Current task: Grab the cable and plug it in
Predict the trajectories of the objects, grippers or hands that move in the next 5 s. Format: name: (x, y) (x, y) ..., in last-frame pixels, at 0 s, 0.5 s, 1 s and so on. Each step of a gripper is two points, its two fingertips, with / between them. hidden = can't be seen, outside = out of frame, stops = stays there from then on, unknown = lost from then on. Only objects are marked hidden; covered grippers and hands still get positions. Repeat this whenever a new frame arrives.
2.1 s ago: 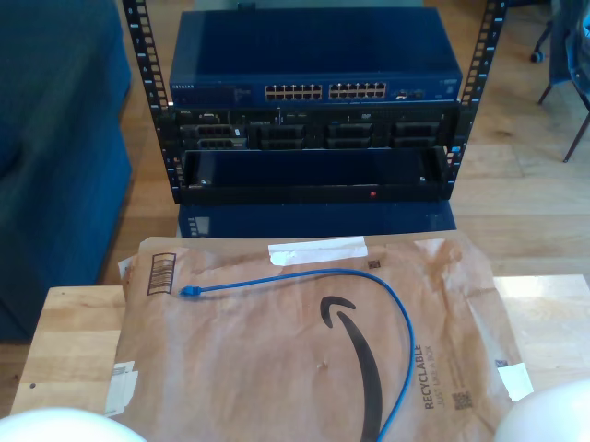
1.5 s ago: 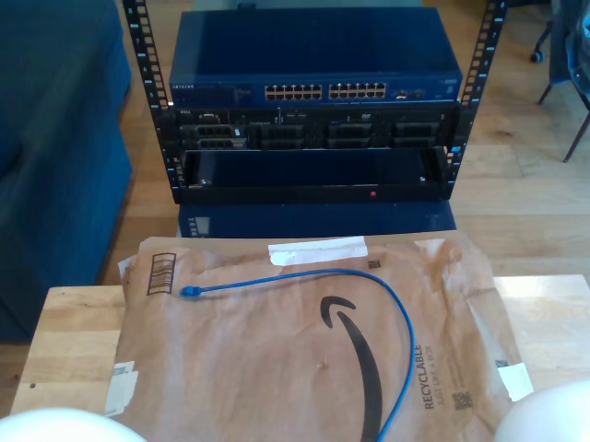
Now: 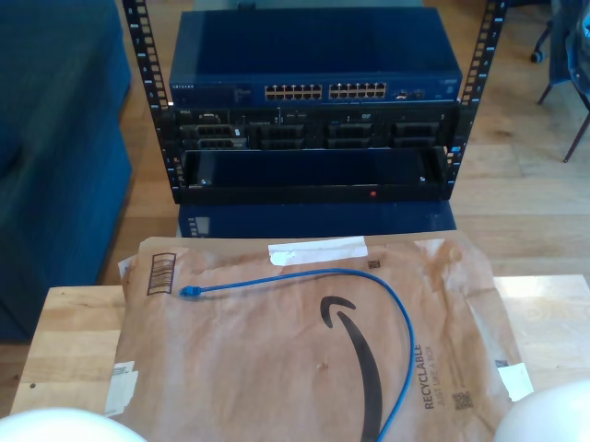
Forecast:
robot's left gripper: outside outside outside outside outside outside outside outside (13, 354)/(38, 302) (28, 348)/(50, 295) (40, 352)/(59, 303)
robot's right gripper: outside outside outside outside outside outside outside (465, 172)/(480, 229) (355, 178)/(368, 233) (256, 199)/(263, 250) (224, 239)/(224, 286)

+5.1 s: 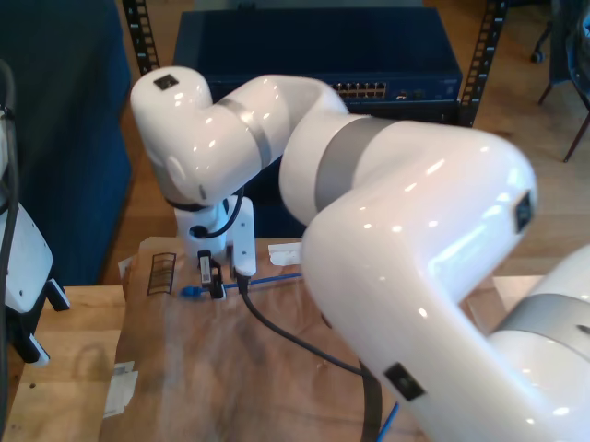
blue ethernet cable: (376, 280) (376, 280) (376, 280) (376, 279) (404, 280) (451, 284) (498, 287) (500, 244) (499, 233) (496, 243) (493, 254)
robot's left gripper: (41, 354)/(60, 305) (42, 358)/(61, 309) (40, 359)/(59, 311) (41, 360)/(60, 312) (108, 318)/(122, 270) (234, 289)/(248, 242) (296, 247)/(307, 197) (331, 189)/(348, 133) (350, 138)/(365, 77) (359, 109)/(374, 46) (352, 96)/(366, 44)
robot's right gripper: (222, 245)/(221, 291) (216, 269)/(214, 310) (213, 279)/(212, 302) (213, 281)/(213, 284) (279, 225)/(279, 230) (425, 219)/(424, 224) (418, 171)/(418, 176) (436, 83)/(435, 87) (449, 52)/(448, 57) (446, 85)/(446, 90) (429, 102)/(429, 107)

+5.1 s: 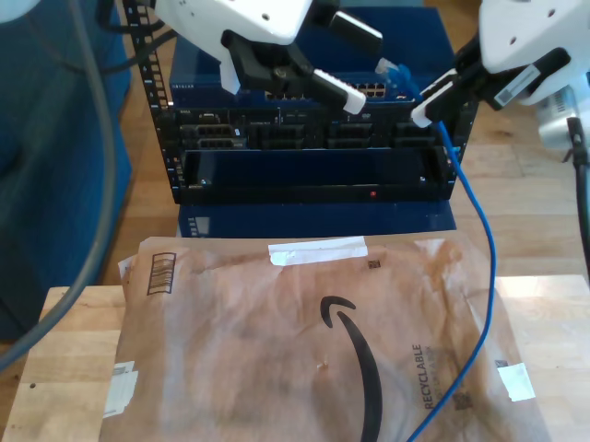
blue ethernet cable: (492, 256) (485, 255) (478, 254) (478, 255) (454, 254) (439, 243) (431, 239) (422, 236) (431, 228) (438, 220) (440, 217)
robot's left gripper: (352, 95)/(366, 44) (353, 96)/(365, 52) (362, 86)/(367, 66) (366, 88)/(368, 81) (359, 84)/(360, 78) (317, 65)/(320, 62) (303, 59)/(307, 59) (278, 60)/(283, 61) (276, 49)/(282, 50) (275, 40)/(281, 41) (268, 32)/(275, 32)
robot's right gripper: (424, 107)/(424, 112) (413, 113)/(413, 117) (408, 105)/(407, 110) (406, 106)/(405, 111) (420, 22)/(426, 92) outside/(432, 56) outside/(421, 28) outside/(396, 85) outside/(367, 98) outside/(312, 87) outside/(297, 63)

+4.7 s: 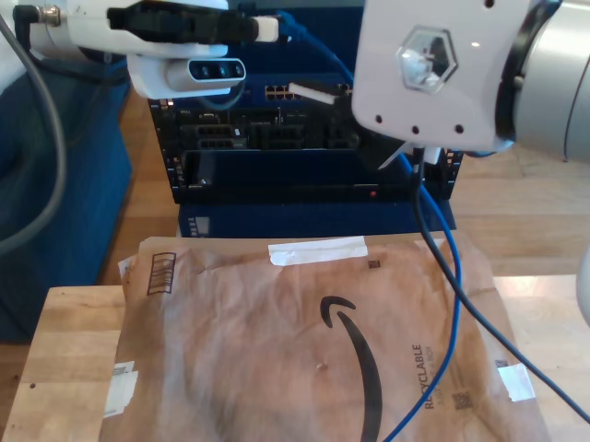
blue ethernet cable: (441, 217) (440, 217) (458, 215) (473, 210) (469, 204) (537, 225) (583, 232) (571, 241) (559, 250) (553, 267) (554, 271)
robot's left gripper: (271, 35)/(278, 36) (267, 33)/(274, 34) (267, 33)/(274, 34) (266, 34)/(274, 35) (238, 18)/(285, 29) (202, 85)/(211, 88) (14, 242)/(35, 206) outside outside outside outside
robot's right gripper: outside/(305, 84) (302, 5)/(297, 55) (295, 26)/(293, 43) (296, 21)/(294, 48) (296, 23)/(294, 37) (378, 36)/(375, 47) (477, 167)/(476, 174) (480, 210)/(479, 216) (478, 217)/(477, 223) (476, 244)/(476, 250) (484, 252)/(483, 259)

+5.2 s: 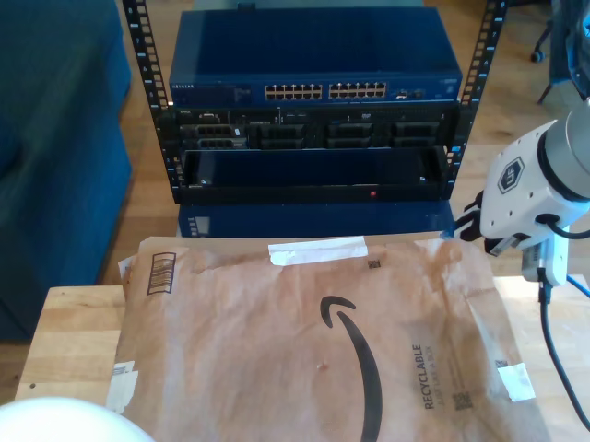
blue ethernet cable: (556, 270) (548, 312) (539, 314) (528, 307) (518, 299) (518, 289) (523, 277) (518, 267) (504, 255) (488, 245) (476, 241)
robot's right gripper: (469, 225)/(468, 232) (453, 233)/(452, 240) (419, 160)/(418, 168) (412, 170)/(411, 177) (373, 182)/(373, 190) (376, 159)/(375, 166) (412, 153)/(409, 160) (409, 137)/(407, 143) (397, 124)/(395, 129) (390, 112)/(390, 117) (388, 109)/(388, 114)

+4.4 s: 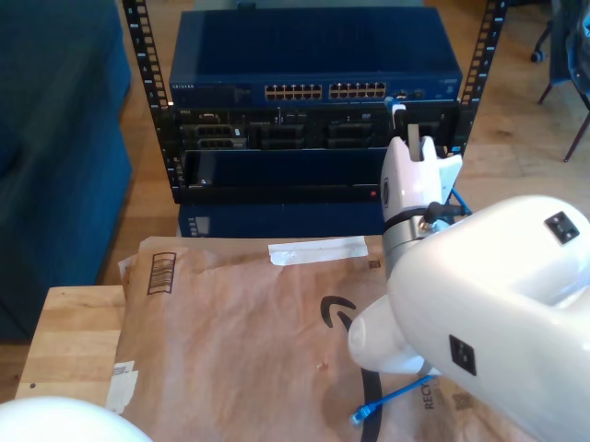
blue ethernet cable: (490, 246) (478, 242) (466, 238) (460, 234) (461, 229) (463, 224) stops
robot's right gripper: (397, 116)/(396, 121) (386, 106)/(385, 111) (385, 114)/(385, 118) (381, 109)/(380, 114) (391, 110)/(390, 114) (382, 103)/(381, 108) (385, 103)/(384, 107) (384, 103)/(383, 107) (380, 100)/(379, 104) (375, 97)/(374, 103) (377, 114)/(375, 132)

